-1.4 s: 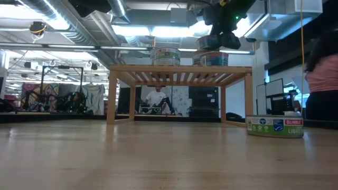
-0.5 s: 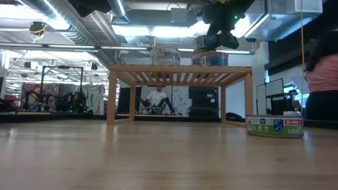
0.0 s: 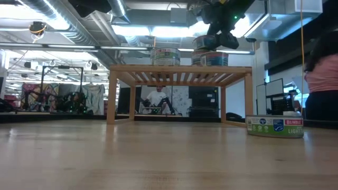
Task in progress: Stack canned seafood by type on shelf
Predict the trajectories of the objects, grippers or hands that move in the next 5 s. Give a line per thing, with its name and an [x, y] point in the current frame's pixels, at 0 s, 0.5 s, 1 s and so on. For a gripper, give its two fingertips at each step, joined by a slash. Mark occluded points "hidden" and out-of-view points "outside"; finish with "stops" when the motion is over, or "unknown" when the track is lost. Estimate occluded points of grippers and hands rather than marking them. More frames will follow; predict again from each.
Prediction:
robot's left gripper: [108, 8]/outside [108, 8]/outside [108, 8]/outside [108, 8]/outside [108, 8]/outside [117, 8]/outside stops
robot's right gripper: [209, 49]/[206, 40] [207, 49]/[205, 40] [209, 50]/[206, 41] [205, 51]/[203, 42] [203, 49]/[201, 40] [202, 46]/[200, 37] [202, 46]/[200, 38] [202, 46]/[200, 37] [203, 47]/[201, 38] [202, 49]/[200, 41] [202, 50]/[200, 41]

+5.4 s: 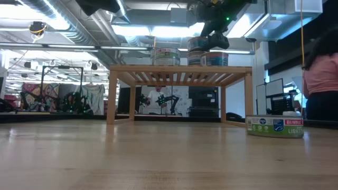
robot's left gripper: [117, 8]/outside [117, 8]/outside [117, 8]/outside [117, 8]/outside [117, 8]/outside [117, 8]/outside [117, 8]/outside [117, 8]/outside [117, 8]/outside [125, 3]/outside outside
robot's right gripper: [203, 51]/[200, 40] [203, 50]/[201, 39] [204, 46]/[202, 36] [206, 46]/[203, 36] [206, 48]/[203, 39] [205, 49]/[202, 41] [208, 38]/[206, 30] [222, 8]/[220, 6] outside outside outside/[297, 47]

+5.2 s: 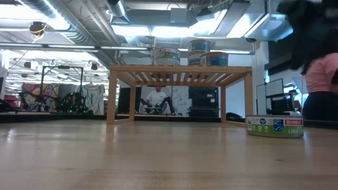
green Bumble Bee tuna can: [275, 126] [275, 126] [275, 126] [272, 126] [266, 126] [261, 126] [249, 128] [245, 129] [251, 130] [256, 131] [255, 130]
robot's left gripper: outside outside outside outside outside outside outside [117, 3]/outside [178, 54]/[170, 52] [197, 69]/[193, 70] [198, 68]/[195, 67]
robot's right gripper: [337, 81]/[294, 68] [326, 126]/[291, 107] [317, 125]/[296, 113] [314, 132]/[295, 121] [298, 129]/[293, 125] [287, 129]/[287, 129] [274, 129]/[274, 129] [270, 126]/[270, 126] [274, 117]/[274, 117] [276, 116]/[273, 116] [300, 125]/[276, 118]

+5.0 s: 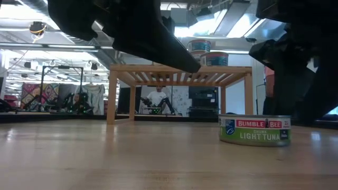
green Bumble Bee tuna can: [255, 130] [256, 130] [256, 130] [254, 130] [247, 128] [247, 128] [249, 128] [248, 129] [243, 130] stops
robot's left gripper: [198, 68]/[195, 67] [198, 68]/[195, 67] [198, 68]/[195, 67] [198, 68]/[195, 67] [198, 67]/[195, 67] [198, 67]/[195, 67] [198, 67]/[195, 67] [202, 66]/[197, 68] [207, 93]/[198, 105] [206, 97]/[199, 108] [214, 88]/[209, 98]
robot's right gripper: [300, 125]/[276, 118] [302, 117]/[277, 110] [300, 116]/[275, 108] [310, 133]/[282, 122] [287, 134]/[270, 124] [279, 130]/[274, 126] [278, 129]/[278, 129] [275, 129]/[275, 129] [271, 123]/[271, 123] [273, 119]/[273, 119] [267, 114]/[267, 114]

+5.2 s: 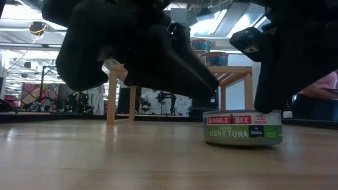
green Bumble Bee tuna can: [242, 128] [240, 127] [240, 127] [240, 127] [240, 127] [240, 127] [241, 128] [241, 128] [237, 127] [233, 126] [227, 124]
robot's left gripper: [216, 86]/[210, 95] [217, 106]/[209, 121] [216, 103]/[210, 118] [215, 100]/[207, 115] [211, 97]/[209, 110] [222, 82]/[222, 93] [221, 80]/[215, 103] [217, 107]/[204, 142] [218, 104]/[208, 139] stops
robot's right gripper: [261, 112]/[261, 112] [256, 110]/[256, 110] [257, 110]/[257, 110] [257, 110]/[257, 110] [258, 111]/[258, 111] [258, 111]/[258, 111] [261, 111]/[261, 111] [260, 111]/[260, 111] [254, 110]/[254, 110] [247, 107]/[247, 107] [240, 106]/[240, 106]

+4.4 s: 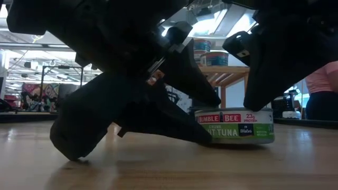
green Bumble Bee tuna can: [234, 126] [228, 125] [223, 121] [218, 113] [220, 112] [226, 110] [229, 107] [228, 90] [210, 43] [190, 10] [176, 26]
robot's left gripper: [218, 104]/[208, 139] [218, 105]/[208, 140] [217, 105]/[207, 140] [216, 104]/[207, 138] [214, 102]/[207, 134] [212, 106]/[207, 125] [213, 105]/[208, 124] [216, 83]/[216, 97] [206, 27]/[208, 36] outside/[186, 4] [174, 21]/[174, 28]
robot's right gripper: [249, 109]/[249, 109] [243, 106]/[243, 106] [238, 106]/[238, 106] [226, 85]/[226, 85] [218, 83]/[218, 83] [216, 79]/[215, 80] [231, 70]/[218, 73] [243, 22]/[232, 25] outside outside [314, 8]/[294, 20]

